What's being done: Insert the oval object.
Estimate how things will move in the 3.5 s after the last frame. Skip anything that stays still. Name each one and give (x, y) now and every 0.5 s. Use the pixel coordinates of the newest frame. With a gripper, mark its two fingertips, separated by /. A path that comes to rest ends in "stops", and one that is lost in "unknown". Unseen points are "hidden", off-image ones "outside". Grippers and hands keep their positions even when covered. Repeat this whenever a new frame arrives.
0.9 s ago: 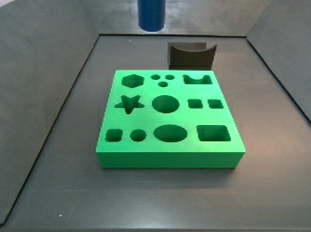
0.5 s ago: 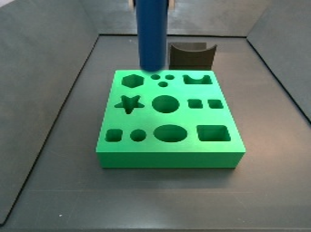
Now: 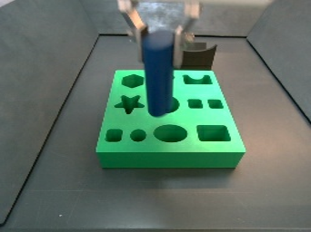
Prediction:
blue oval peg: (159, 73) (174, 73) (178, 79) (174, 98) (170, 110) (170, 112) (169, 121) (174, 126)
gripper: (175, 63)/(147, 59) (192, 65)/(165, 60) (193, 67)/(171, 58) (184, 98)/(170, 84) (176, 111)/(170, 94) (175, 109)/(173, 92) (167, 122)/(167, 105) (175, 129)/(175, 113)

